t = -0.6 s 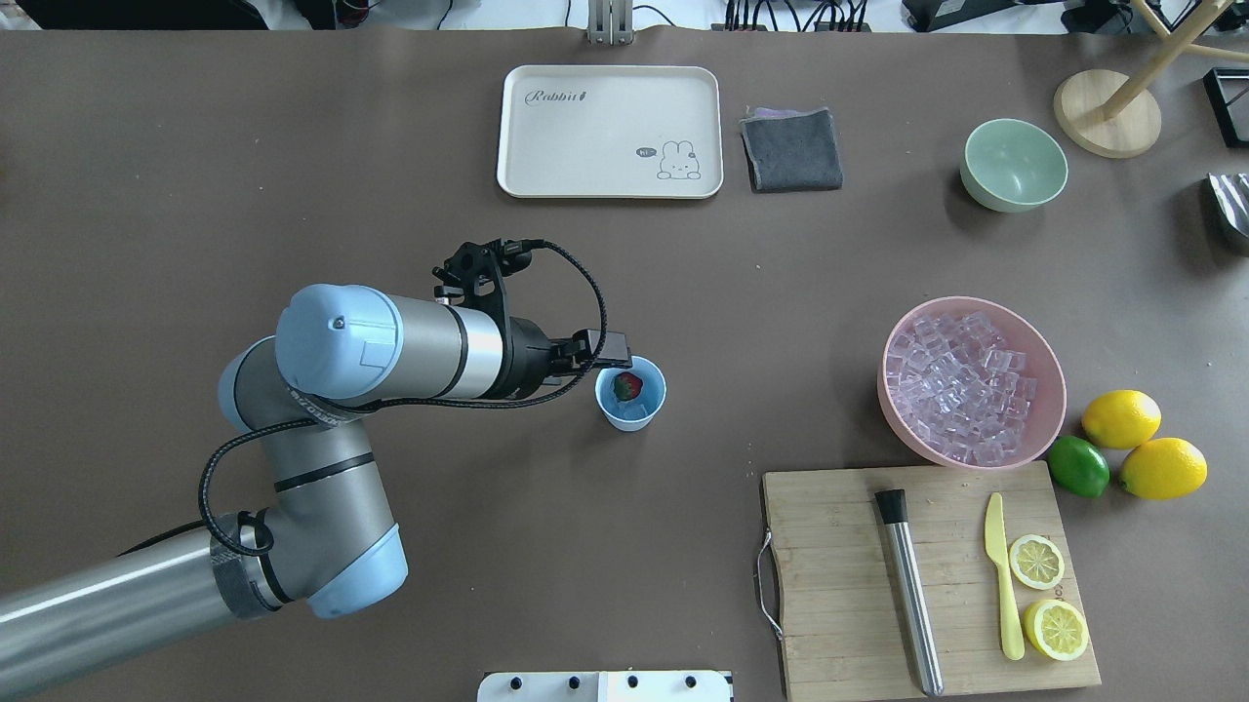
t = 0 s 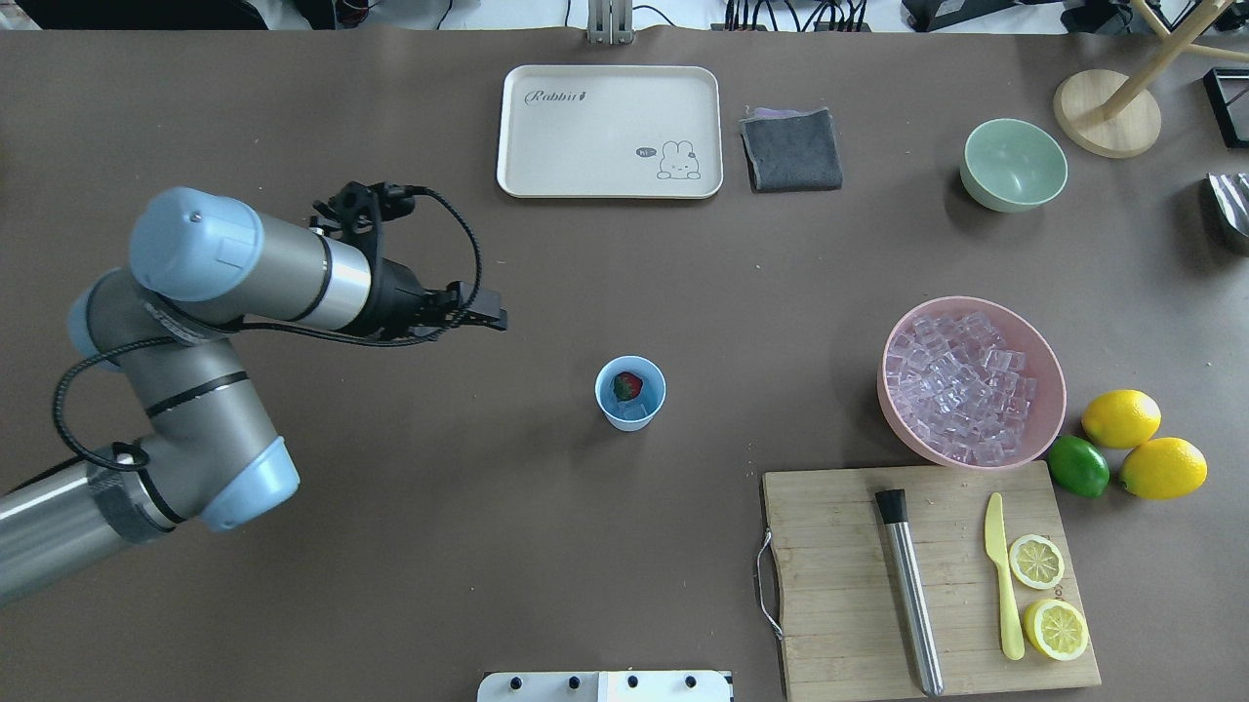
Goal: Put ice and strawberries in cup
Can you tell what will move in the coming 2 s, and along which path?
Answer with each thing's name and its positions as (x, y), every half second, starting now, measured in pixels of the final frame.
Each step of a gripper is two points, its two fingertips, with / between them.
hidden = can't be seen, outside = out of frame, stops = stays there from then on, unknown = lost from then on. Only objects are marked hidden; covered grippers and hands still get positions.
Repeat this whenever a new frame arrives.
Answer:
robot's left gripper: (343, 311)/(403, 308) (83, 270)/(139, 282) outside outside outside

